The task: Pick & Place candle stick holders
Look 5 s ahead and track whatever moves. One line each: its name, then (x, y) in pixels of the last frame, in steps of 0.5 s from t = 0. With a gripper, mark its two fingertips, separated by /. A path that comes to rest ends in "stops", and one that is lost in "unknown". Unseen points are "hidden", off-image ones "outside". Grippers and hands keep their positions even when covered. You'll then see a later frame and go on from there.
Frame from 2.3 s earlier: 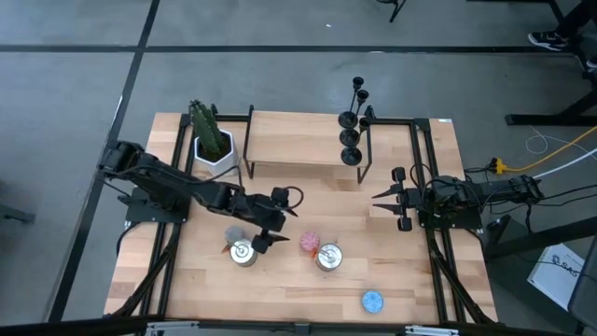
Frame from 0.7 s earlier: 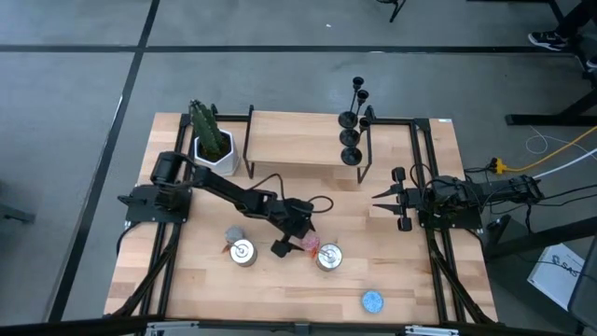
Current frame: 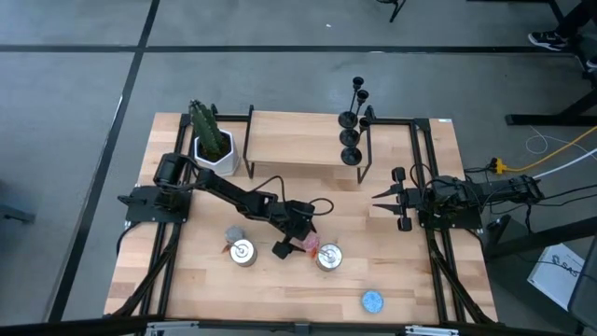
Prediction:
pink candle: (311, 241) (314, 237) (317, 224) (322, 207) (322, 200) (323, 192) (322, 190) (323, 184) (325, 175) (324, 169) (324, 164)
robot's left gripper: (317, 233)/(306, 251) (321, 231)/(314, 247) (324, 217)/(319, 234) (329, 200)/(324, 219) (329, 189)/(325, 209) (331, 182)/(327, 203) (328, 181)/(325, 201) (328, 176)/(326, 196) (330, 165)/(329, 185) (329, 159)/(329, 179) (329, 156)/(328, 175)

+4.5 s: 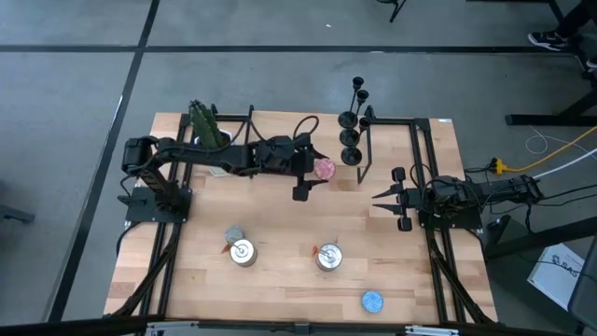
pink candle: (324, 169) (324, 164) (324, 164) (325, 164) (325, 161) (324, 158) (320, 145) (317, 134) (316, 128) stops
robot's left gripper: (329, 159)/(329, 179) (329, 156)/(328, 175) (330, 159)/(328, 179) (330, 155)/(329, 175) (330, 152)/(329, 172) (329, 148)/(328, 168) (326, 137)/(326, 157) (318, 122)/(321, 140) stops

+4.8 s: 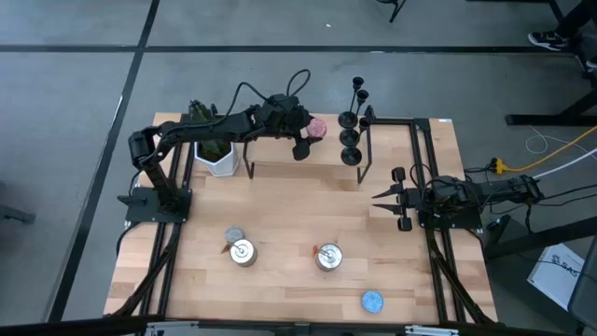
pink candle: (316, 129) (316, 128) (316, 127) (320, 121) (323, 114) (319, 115) (320, 117) stops
robot's left gripper: (318, 121)/(322, 138) (316, 123)/(320, 140) (318, 122)/(322, 138) (322, 111)/(329, 128) (320, 103)/(328, 119) (318, 106)/(326, 121) (318, 110)/(326, 125) (318, 111)/(326, 125) (319, 113)/(327, 127) stops

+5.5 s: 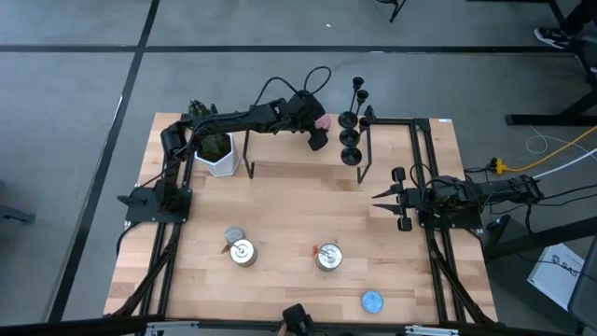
robot's left gripper: (320, 116)/(327, 131) (319, 116)/(327, 132) (318, 108)/(327, 125) (327, 125)/(332, 145) (324, 152)/(326, 173) (340, 168)/(340, 191) (350, 173)/(345, 196) (342, 204)/(334, 227) (337, 232)/(329, 256) (347, 247)/(340, 270) (342, 257)/(334, 279)

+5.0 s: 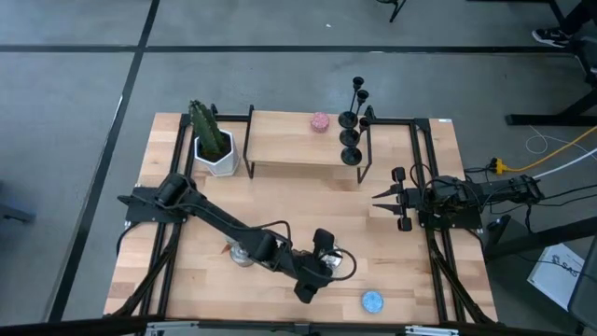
glass candle jar with silver lid: (328, 257) (328, 257) (328, 257) (326, 247) (328, 238) (329, 234) (329, 233) (327, 232) (326, 232) (325, 225) (316, 214)
robot's left gripper: (342, 257)/(334, 279) (336, 262)/(329, 280) (334, 263)/(329, 277) (329, 251)/(327, 261) (331, 246)/(330, 247) (332, 243)/(331, 244) (332, 244)/(332, 244) (330, 243)/(330, 243) (331, 242)/(331, 243) (328, 236)/(328, 236) (318, 225)/(318, 225)

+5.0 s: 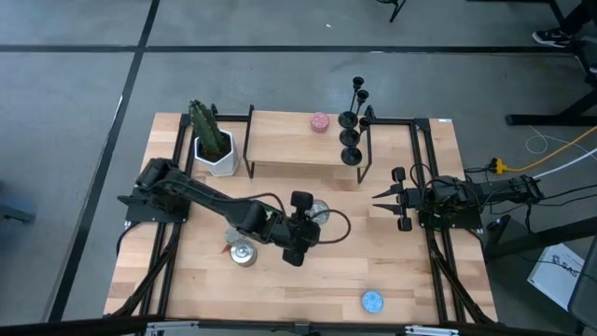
glass candle jar with silver lid: (316, 214) (305, 199) (296, 175) (291, 149) (284, 125) (280, 112) (278, 114) stops
robot's left gripper: (318, 225)/(318, 225) (307, 210)/(307, 210) (299, 190)/(299, 190) (297, 156)/(297, 156) (291, 128)/(291, 128) (289, 105)/(289, 105) (288, 113)/(288, 113) (287, 115)/(287, 116) (289, 113)/(292, 119) (292, 145)/(294, 152) (268, 202)/(268, 209)

